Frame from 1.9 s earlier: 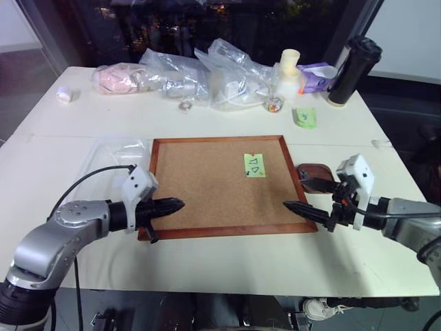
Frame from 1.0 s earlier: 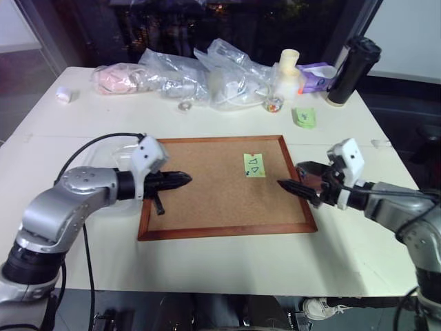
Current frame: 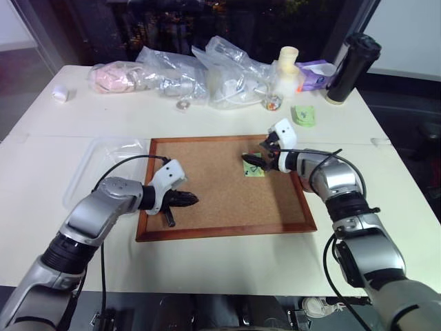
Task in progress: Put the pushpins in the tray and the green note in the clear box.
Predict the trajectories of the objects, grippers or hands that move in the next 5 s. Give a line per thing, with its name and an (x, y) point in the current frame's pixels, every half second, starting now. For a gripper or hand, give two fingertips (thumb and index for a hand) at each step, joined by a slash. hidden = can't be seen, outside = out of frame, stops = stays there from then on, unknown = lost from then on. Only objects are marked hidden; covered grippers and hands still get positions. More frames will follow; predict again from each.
red pushpin: (253, 154) (251, 154) (256, 145) (270, 130) (303, 157) (314, 170) hidden (312, 171) hidden hidden (311, 172)
yellow pushpin: (263, 172) (261, 172) (260, 172) (260, 172) (259, 173) (258, 173) (258, 173) (258, 173) (261, 172) (289, 152) (318, 162)
left gripper: (198, 200)/(197, 199) (198, 201)/(196, 199) (197, 204)/(196, 202) (196, 205)/(195, 204) (195, 206)/(194, 205) (195, 206)/(194, 205) (195, 206)/(194, 205) (196, 206)/(194, 205) (196, 207)/(194, 205) stops
right gripper: (241, 157)/(259, 143) (247, 155)/(253, 151) (254, 146)/(257, 143) (268, 131)/(271, 129) (301, 158)/(304, 156) (308, 162)/(325, 158) (273, 167)/(290, 155) (257, 174)/(264, 169) (259, 173)/(263, 170) (287, 152)/(290, 150) (316, 163)/(318, 161)

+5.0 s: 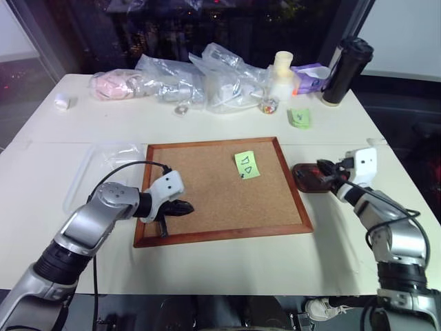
green note with drawn shapes: (247, 165) (247, 165) (247, 165) (246, 165) (245, 165) (246, 166) (249, 163) (259, 162) stops
yellow pushpin: (318, 162) (315, 171) (315, 174) (315, 174) (315, 174) (312, 175) (314, 174) hidden hidden hidden (321, 173)
dark blue pushpin: (243, 176) (243, 176) (243, 176) (242, 176) (241, 177) (240, 176) (245, 166) (256, 163) (295, 164) (303, 171) (305, 172)
left gripper: (194, 210)/(192, 208) (194, 210)/(192, 208) (194, 210)/(193, 208) (194, 210)/(193, 208) (194, 210)/(192, 208) (193, 212)/(192, 209) (195, 205)/(192, 202) (204, 173)/(193, 165) (211, 194)/(201, 177) (212, 205)/(203, 182) (210, 207)/(201, 184)
right gripper: (316, 163)/(318, 161) (311, 172)/(333, 168) (264, 182)/(286, 171) (237, 184)/(254, 171) (232, 181)/(243, 172) (238, 176)/(241, 174) (243, 166)/(246, 164) (254, 163)/(256, 161) (293, 165)/(295, 162) (300, 171)/(305, 169) (300, 176)/(318, 169)
hand on the left: outside outside outside outside outside outside outside outside outside (416, 85)/(411, 103) (423, 85)/(420, 99)
hand on the right: outside outside outside outside outside (437, 178)/(424, 191) (431, 175)/(417, 184) (434, 175)/(426, 182) outside (427, 91)/(418, 99) (408, 132)/(399, 134)

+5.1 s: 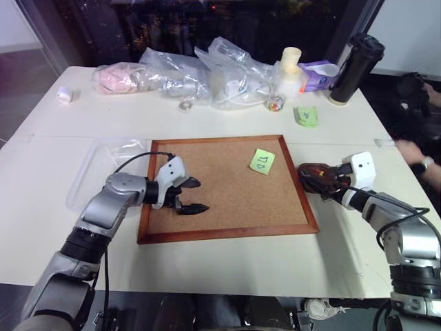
green note with drawn shapes: (262, 161) (262, 161) (261, 161) (261, 160) (262, 159) (265, 160) (263, 160) (269, 157) (264, 163) (259, 170) (254, 174)
black smartphone: hidden hidden hidden (422, 148) (425, 159) (422, 154) (405, 141) (405, 148) (405, 146) (405, 144) (409, 146)
left gripper: (209, 208)/(201, 184) (211, 199)/(201, 177) (209, 197)/(200, 174) (208, 194)/(198, 172) (209, 192)/(198, 170) (209, 193)/(199, 171) (211, 194)/(201, 173) (210, 196)/(200, 175) (225, 184)/(219, 171) (239, 172)/(238, 166) (246, 168)/(255, 161)
right gripper: (300, 177)/(322, 168) (253, 177)/(274, 160) (247, 174)/(261, 163) (246, 169)/(252, 164) (247, 168)/(251, 165) (244, 177)/(264, 159) (249, 167)/(269, 153) (258, 161)/(262, 159) (254, 166)/(257, 164) (249, 172)/(252, 170) (245, 175)/(248, 173)
hand on the left: (425, 85)/(422, 98) (416, 85)/(415, 95) (414, 105)/(408, 113) (416, 131)/(405, 136) (435, 150)/(416, 165) (422, 141)/(407, 148) (400, 130)/(407, 141) (393, 134)/(404, 146) (393, 132)/(404, 144) (393, 130)/(404, 142) (398, 131)/(408, 143)
hand on the right: (403, 142)/(395, 143) outside outside (419, 152)/(407, 163) (435, 152)/(420, 157) (435, 135)/(424, 137) (423, 143)/(407, 148) (420, 165)/(407, 168) (421, 166)/(409, 170) (423, 167)/(410, 171) (427, 171)/(414, 174)

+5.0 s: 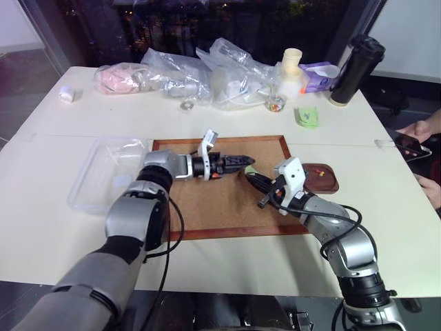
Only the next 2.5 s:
green note with drawn shapes: (254, 174) (259, 174) (260, 174) (245, 164) (186, 125) (127, 170)
left gripper: (246, 168)/(255, 161) (254, 175)/(261, 171) (258, 172)/(260, 170) (244, 156)/(244, 154) (189, 121)/(189, 115) (134, 179)/(128, 163)
right gripper: (245, 175)/(248, 173) (245, 179)/(248, 177) (243, 178)/(246, 175) (242, 184)/(260, 165) (260, 172)/(278, 158) (250, 175)/(264, 159)

